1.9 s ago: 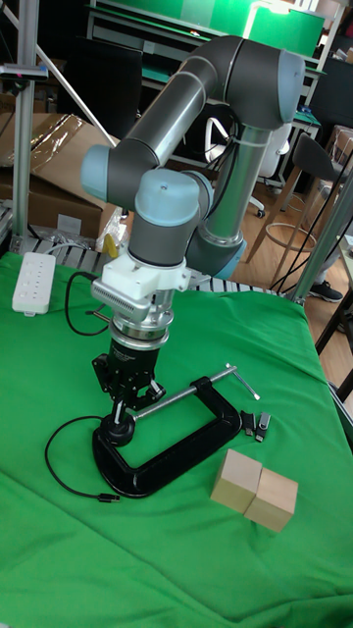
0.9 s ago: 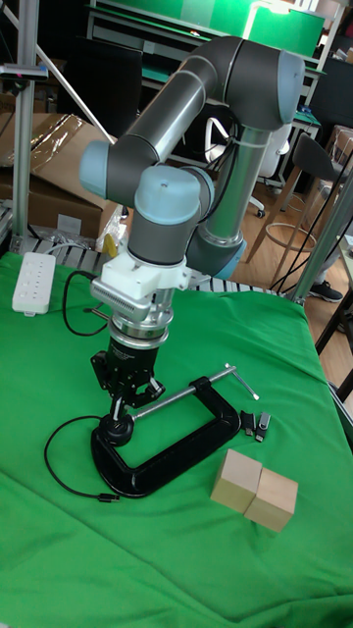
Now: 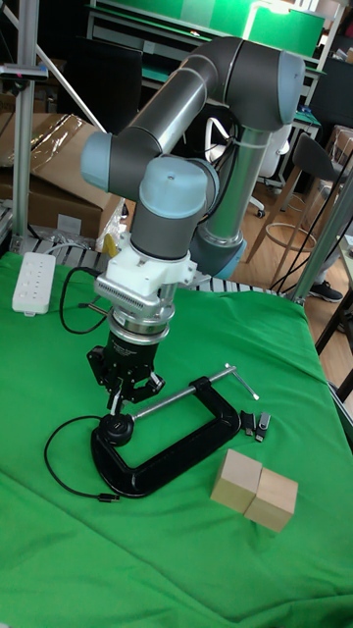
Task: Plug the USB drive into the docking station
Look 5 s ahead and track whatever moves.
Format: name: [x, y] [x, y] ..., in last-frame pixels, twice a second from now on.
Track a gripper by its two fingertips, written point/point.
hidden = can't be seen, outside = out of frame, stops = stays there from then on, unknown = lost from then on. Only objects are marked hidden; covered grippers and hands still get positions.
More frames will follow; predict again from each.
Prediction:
white and silver USB drive: [115, 404] [116, 407] [123, 414] [132, 422] [139, 426] [141, 419] [129, 415] [125, 412] [122, 408] [119, 407] [122, 408]
black two-finger gripper: [110, 409]/[118, 413] [110, 414]/[120, 416] [118, 421]/[126, 421] [128, 429]/[134, 426] [135, 432]/[142, 427] [137, 425]/[143, 420] [125, 421]/[131, 416] [122, 418]/[127, 413] [121, 414]/[123, 408] [119, 413]/[118, 407] [124, 413]/[120, 408]

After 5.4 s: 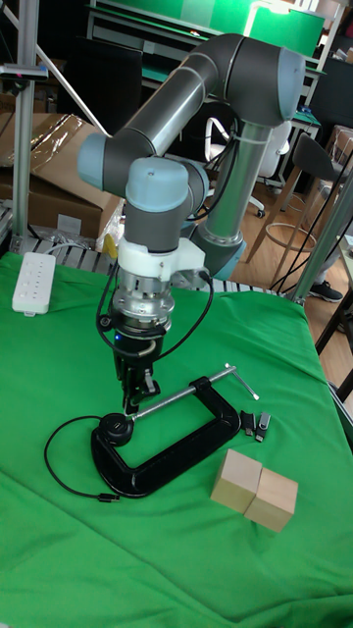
white and silver USB drive: [129, 407] [124, 407] [119, 406] [116, 409] [115, 412] [116, 413] [115, 408] [115, 410] [116, 412] [119, 413] [118, 413]
black two-finger gripper: [131, 413]/[126, 408] [127, 412]/[121, 408] [123, 411]/[116, 407] [121, 415]/[113, 411] [119, 418]/[110, 414] [120, 419]/[111, 416] [119, 416]/[110, 412] [118, 417]/[110, 413] [119, 418]/[111, 414] stops

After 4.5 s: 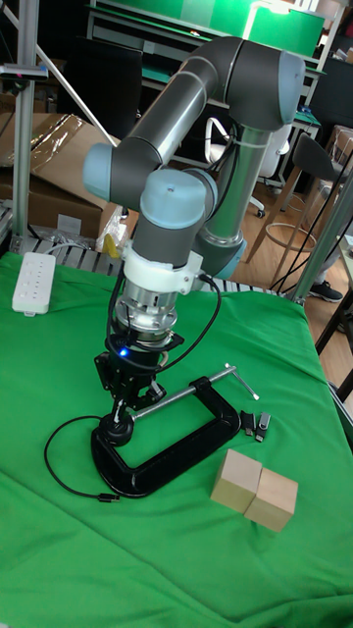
white and silver USB drive: [119, 413] [118, 413] [118, 413] [117, 415] [117, 417] [113, 420] [109, 423] stops
round black docking station: [116, 429] [116, 429] [116, 429] [116, 430] [116, 430] [110, 433] [106, 435] stops
black C-clamp: [169, 437] [169, 437] [169, 437] [169, 437] [169, 438] [164, 439] [160, 441] stops
black two-finger gripper: [121, 419]/[113, 416] [121, 420]/[113, 416] [121, 420]/[113, 416] [121, 422]/[113, 418] [121, 424]/[113, 421] [118, 425]/[105, 417] [116, 424]/[100, 415] [115, 422]/[103, 414] [115, 419]/[106, 414] stops

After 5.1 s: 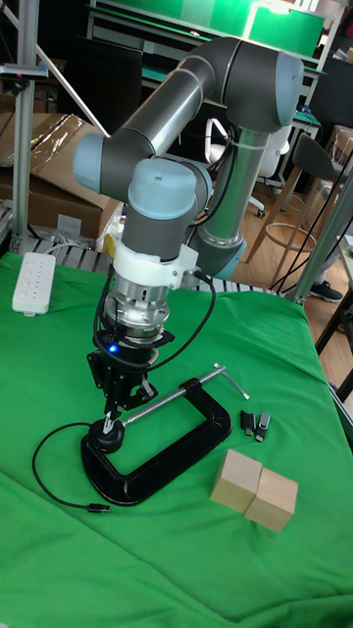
black two-finger gripper: [114, 419]/[108, 415] [118, 417]/[103, 403] [120, 417]/[108, 404] [123, 418]/[118, 409] [126, 419]/[128, 415] [123, 417]/[127, 415] [117, 413]/[121, 414] [114, 415]/[119, 416] [118, 408]/[123, 409] [121, 402]/[126, 403] [125, 395]/[130, 396]

